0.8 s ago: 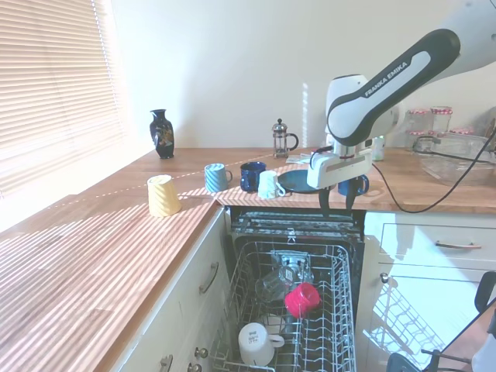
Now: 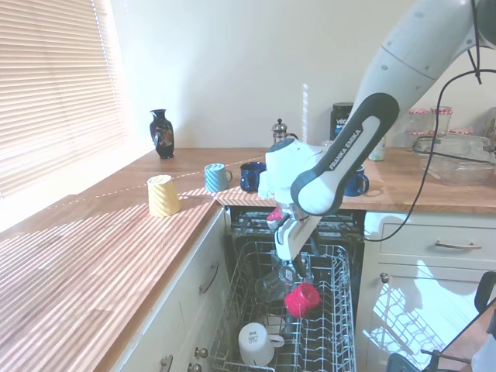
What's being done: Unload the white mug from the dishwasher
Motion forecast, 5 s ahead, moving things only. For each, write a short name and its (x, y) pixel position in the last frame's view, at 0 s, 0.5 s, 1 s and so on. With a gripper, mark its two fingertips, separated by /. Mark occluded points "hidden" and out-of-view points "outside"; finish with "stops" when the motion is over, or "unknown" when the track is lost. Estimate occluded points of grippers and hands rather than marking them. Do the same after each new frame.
white mug: (258, 344) (258, 344) (258, 344) (258, 344) (258, 344) (258, 344) (257, 344) (256, 342) (256, 320) (260, 278) (270, 231)
robot gripper: (303, 277)/(317, 256) (298, 313)/(308, 285) (284, 331)/(291, 304) (273, 348)/(275, 322) (271, 357)/(271, 331) (274, 356)/(274, 330) (274, 352)/(273, 337) (273, 346)/(273, 339) (274, 326)/(275, 319) (279, 288)/(280, 281) (289, 245)/(291, 239)

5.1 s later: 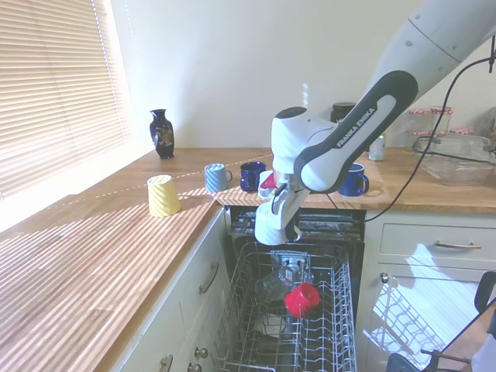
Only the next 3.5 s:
white mug: (274, 224) (298, 197) (332, 193) (370, 187) (393, 179) (394, 169) (383, 172) (378, 173)
robot gripper: (291, 239)/(295, 233) (315, 215)/(319, 211) (346, 212)/(350, 208) (383, 205)/(387, 201) (406, 196)/(410, 193) (406, 185)/(410, 182) (393, 185)/(397, 182) (387, 186)/(391, 183)

